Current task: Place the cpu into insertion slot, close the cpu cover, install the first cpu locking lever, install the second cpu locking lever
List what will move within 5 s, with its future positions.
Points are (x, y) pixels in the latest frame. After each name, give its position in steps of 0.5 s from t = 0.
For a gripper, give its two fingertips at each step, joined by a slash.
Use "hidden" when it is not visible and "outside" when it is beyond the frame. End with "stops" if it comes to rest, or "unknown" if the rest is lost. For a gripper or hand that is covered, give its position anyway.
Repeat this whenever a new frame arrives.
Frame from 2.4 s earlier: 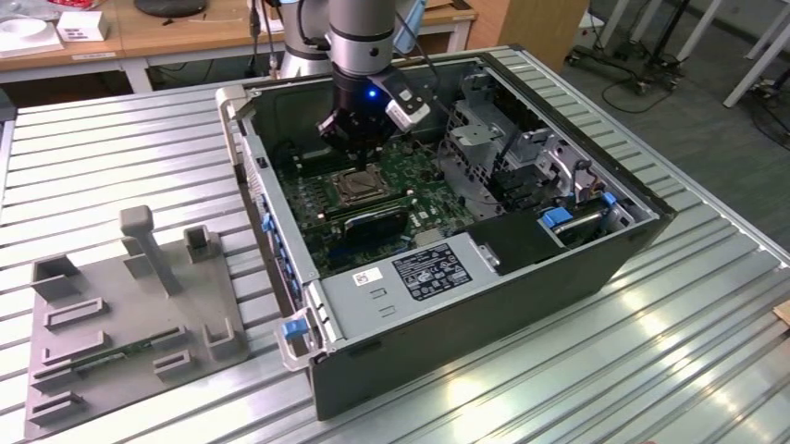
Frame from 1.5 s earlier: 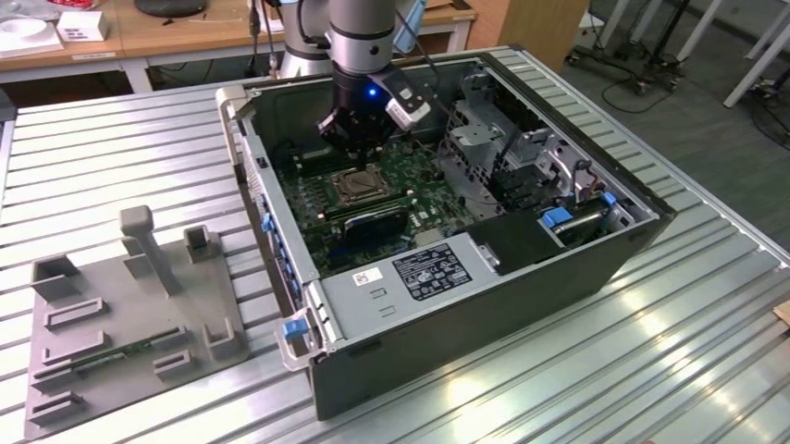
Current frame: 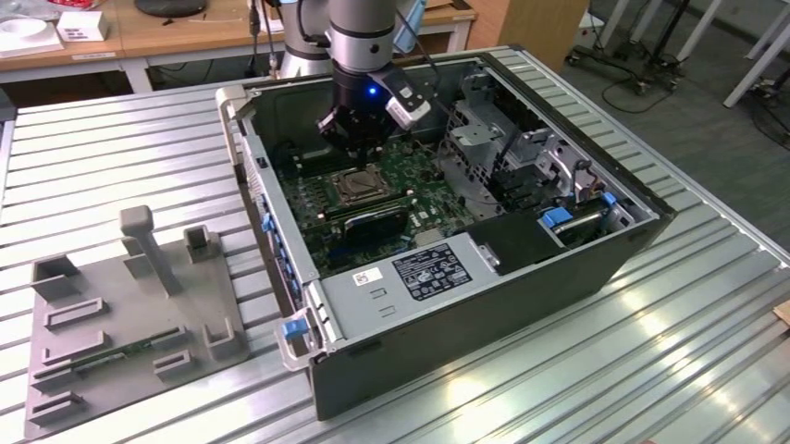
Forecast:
gripper: (362, 169)/(362, 169) (362, 168)/(362, 168) (362, 165)/(362, 165) (362, 165)/(362, 165) (363, 166)/(362, 166) (364, 167)/(364, 168) (366, 169)/(366, 169) (368, 172)/(367, 173) (370, 176)/(370, 177) (373, 181)/(372, 181) (375, 183)/(374, 183)

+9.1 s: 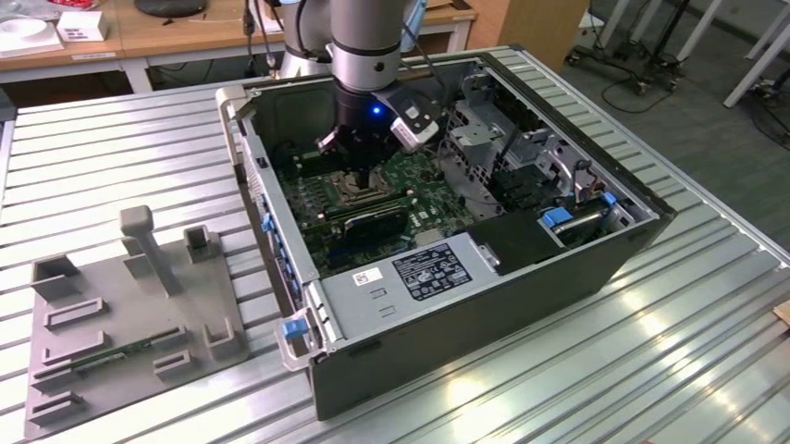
gripper: (364, 189)/(364, 189) (361, 192)/(361, 192) (359, 194)/(358, 194) (358, 197)/(357, 198) (357, 201)/(357, 201) (357, 203)/(356, 203) (354, 205)/(353, 205) stops

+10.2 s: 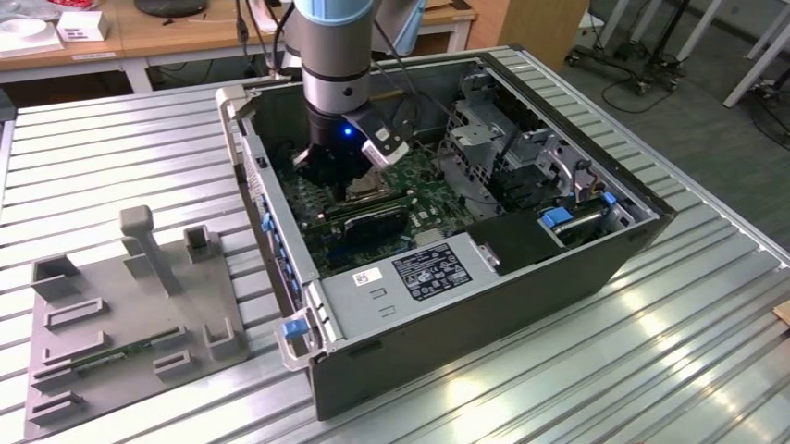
gripper: (342, 201)/(342, 201) (342, 199)/(342, 199) (343, 199)/(343, 199) (350, 197)/(349, 197) (359, 194)/(358, 195) (366, 192)/(365, 192) (364, 189)/(364, 189) (362, 185)/(362, 186) (361, 183)/(361, 183) stops

